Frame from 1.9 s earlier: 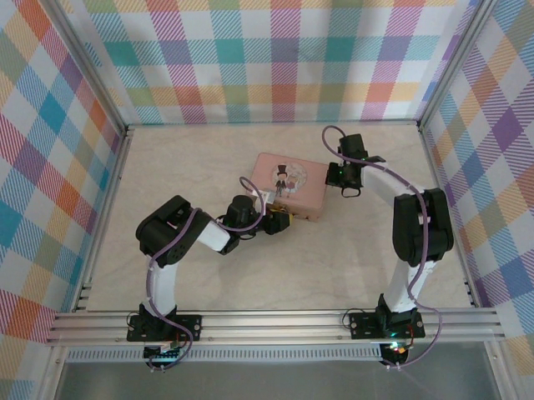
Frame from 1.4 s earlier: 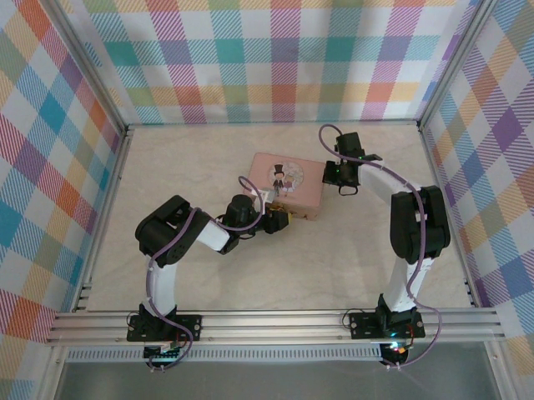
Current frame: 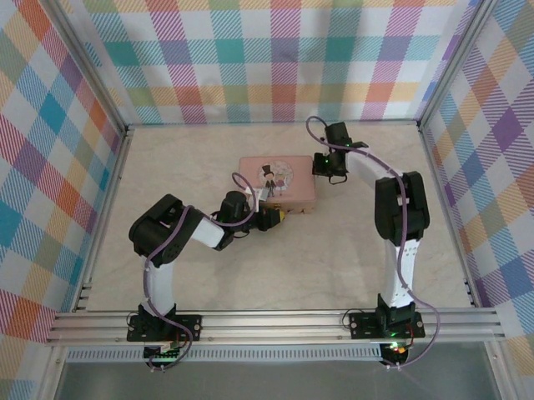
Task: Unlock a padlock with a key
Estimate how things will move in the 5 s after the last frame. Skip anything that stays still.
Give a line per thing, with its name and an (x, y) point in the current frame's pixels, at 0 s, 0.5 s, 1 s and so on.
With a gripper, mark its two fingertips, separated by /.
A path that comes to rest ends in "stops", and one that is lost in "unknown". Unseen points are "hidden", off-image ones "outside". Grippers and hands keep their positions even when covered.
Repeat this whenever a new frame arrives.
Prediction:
pink tin box: (277, 184) (275, 183) (277, 180) (278, 178) (279, 176) (280, 175) stops
small padlock: (285, 213) (284, 212) (287, 203) (288, 201) (289, 198) (290, 196) stops
small silver key: hidden hidden (334, 182) (325, 188) (316, 194) (307, 199) (301, 202) (295, 205) (292, 204) (291, 201) (291, 200)
robot's left gripper: (281, 211)/(283, 212) (279, 210)/(281, 210) (283, 201)/(284, 201) (284, 199)/(285, 199) (286, 195)/(287, 195) (286, 194)/(288, 194) (287, 194)/(288, 193) (287, 190)/(288, 190) stops
robot's right gripper: (318, 168)/(318, 168) (324, 170)/(325, 170) (337, 173)/(338, 173) (334, 166)/(334, 166) (333, 180)/(334, 180) (312, 200)/(312, 200) (304, 209)/(304, 209) (297, 207)/(297, 207) (295, 202)/(296, 203) stops

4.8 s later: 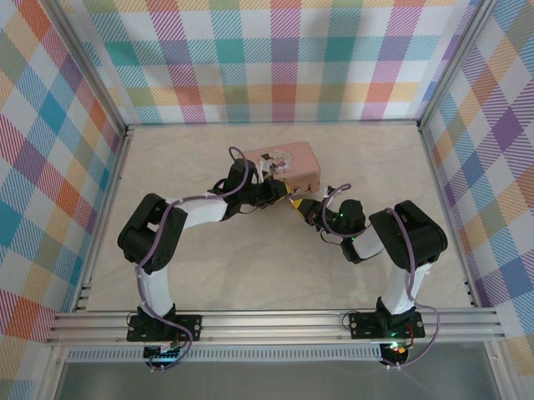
small padlock: (290, 193) (290, 192) (290, 192) (290, 192) (290, 191) (289, 188) (289, 187) (288, 185) stops
small silver key: (291, 200) (291, 199) (291, 198) (291, 198) (291, 198) (290, 194) (290, 192) (289, 190) stops
robot's right gripper: (295, 201)/(296, 201) (295, 201)/(295, 201) (295, 199)/(295, 200) (295, 199)/(295, 199) (295, 199)/(295, 199) (295, 193)/(295, 193) (295, 192)/(295, 192) (293, 189)/(293, 190) (292, 187)/(292, 187) stops

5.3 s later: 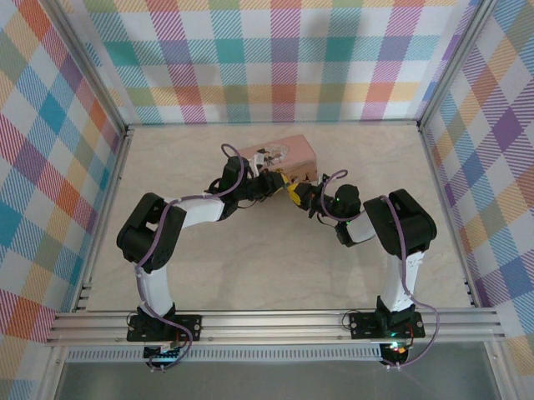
pink tin box: (276, 166) (280, 170) (282, 171) (282, 171) (282, 171) (282, 171) (282, 171) (282, 172) (280, 177) (278, 180) (276, 183)
small padlock: (286, 182) (290, 190) (290, 192) (290, 192) (290, 192) hidden hidden hidden hidden hidden (275, 209)
robot's left gripper: (287, 180)/(288, 179) (289, 187)/(290, 186) (290, 188)/(291, 187) (290, 189)/(291, 188) (290, 190)/(291, 189) (290, 191)/(291, 190) (290, 190)/(291, 190) (289, 190)/(290, 189) (286, 195)/(291, 192) (274, 211)/(281, 207) (254, 208)/(263, 203)
robot's right gripper: (289, 185)/(289, 187) (298, 192)/(298, 200) (306, 206)/(308, 213) (299, 201)/(308, 203) (295, 201)/(305, 198) (290, 201)/(300, 197) (288, 200)/(297, 196) (290, 198)/(291, 198) (288, 204)/(289, 204) (282, 219)/(283, 219) (282, 220)/(282, 219)

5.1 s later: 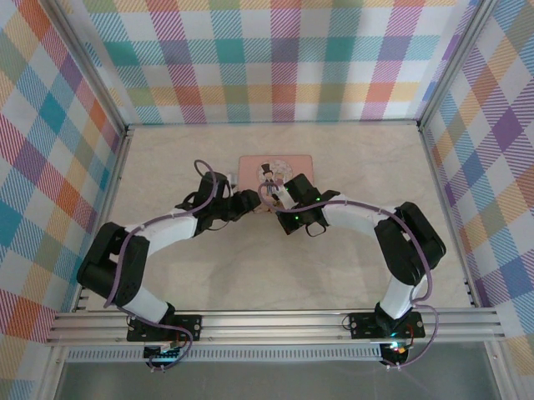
robot's left gripper: (249, 204)/(259, 198) (254, 204)/(263, 200) (273, 213)/(281, 208) (278, 207)/(280, 207) (280, 206)/(281, 205) (280, 206)/(281, 205) (280, 206)/(281, 205) (280, 206)/(281, 205) (280, 205)/(281, 205) (278, 206)/(281, 205) (272, 209)/(277, 206)
robot's right gripper: (282, 220)/(283, 220) (281, 219)/(282, 219) (278, 220)/(279, 219) (279, 218)/(279, 218) (286, 220)/(294, 216) (281, 224)/(289, 220) (277, 218)/(286, 214) (277, 215)/(281, 213) (277, 219)/(283, 215) (279, 219)/(280, 219) (275, 221)/(275, 220)

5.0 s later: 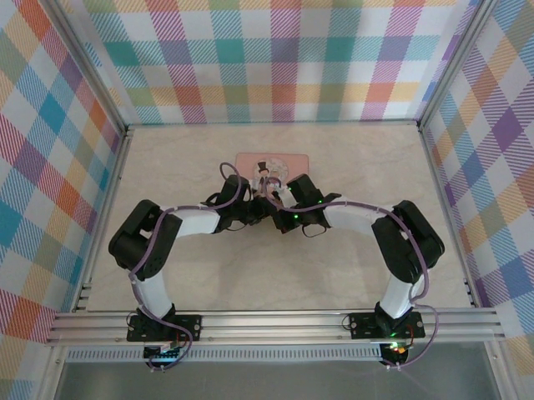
robot's left gripper: (272, 209)/(277, 207) (251, 202)/(260, 197) (259, 210)/(268, 206) (271, 204)/(271, 204) (272, 203)/(273, 203) (272, 203)/(273, 203) (272, 202)/(273, 202) (272, 202)/(273, 202) (267, 205)/(273, 200) (246, 203)/(253, 197) (219, 186)/(228, 178)
robot's right gripper: (275, 221)/(275, 220) (272, 219)/(273, 219) (272, 218)/(272, 218) (272, 218)/(272, 217) (274, 216)/(282, 211) (271, 216)/(280, 210) (268, 213)/(278, 208) (269, 214)/(276, 210) (271, 212)/(272, 211) (270, 212)/(270, 212) (266, 216)/(266, 216)

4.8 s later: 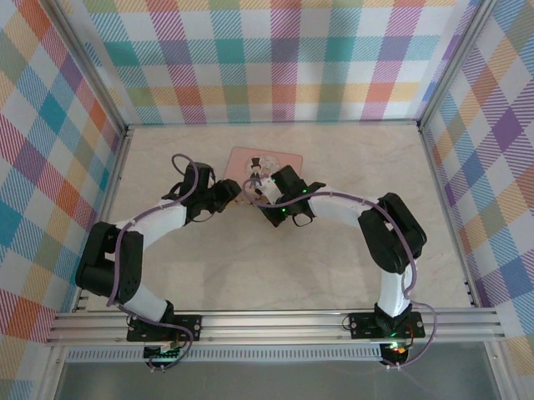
robot's left gripper: (230, 195)/(238, 188) (217, 169)/(226, 162) (221, 175)/(230, 169) (223, 177)/(231, 171) stops
robot's right gripper: (266, 212)/(266, 211) (264, 218)/(265, 217) (266, 217)/(267, 217) (268, 216)/(268, 216) (272, 215)/(272, 214) (272, 214)/(272, 214) (271, 213)/(272, 212) (271, 212)/(272, 211) (270, 209)/(270, 209) (263, 207)/(263, 206) (259, 203)/(259, 202)

